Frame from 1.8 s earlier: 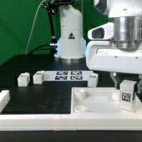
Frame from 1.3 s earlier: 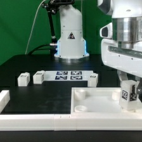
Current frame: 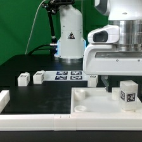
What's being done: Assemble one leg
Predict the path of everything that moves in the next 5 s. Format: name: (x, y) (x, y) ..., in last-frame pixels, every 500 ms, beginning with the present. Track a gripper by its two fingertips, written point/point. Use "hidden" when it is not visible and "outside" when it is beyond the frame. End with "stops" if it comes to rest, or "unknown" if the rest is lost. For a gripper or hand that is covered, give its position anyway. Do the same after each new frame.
gripper: (113, 91)/(141, 93) (114, 93)/(137, 91) (120, 93)/(132, 92) (122, 93)/(135, 94) (124, 92)/(134, 95) (121, 90)/(139, 97) (115, 92)/outside (114, 94)/(141, 93) (113, 96)/(135, 92) (119, 95)/(131, 93) (122, 93)/(134, 94)

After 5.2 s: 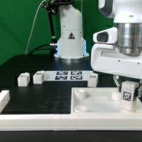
white table leg with markers: (129, 97) (128, 97) (128, 97) (128, 97) (128, 97) (127, 97) (127, 97) (126, 97) (127, 97) stops
gripper: (124, 93)/(136, 95) (125, 92)/(135, 96) (119, 91)/outside (115, 93)/outside (114, 95)/(140, 93) (120, 95)/(130, 93) (119, 95)/(131, 94) (121, 93)/(133, 95) (124, 93)/(134, 96) (120, 91)/(139, 98) (116, 92)/outside

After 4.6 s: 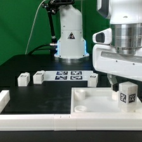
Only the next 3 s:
white table leg with markers: (128, 97) (128, 97) (128, 97) (127, 97) (127, 98) (122, 97) (117, 97)
white square tabletop: (106, 102) (106, 102) (106, 102) (106, 102) (106, 102) (100, 100) (95, 99)
gripper: (119, 91)/(141, 98) (116, 93)/outside (115, 95)/outside (119, 95)/(134, 93) (121, 95)/(133, 94) (118, 93)/(130, 95) (109, 92)/(120, 95)

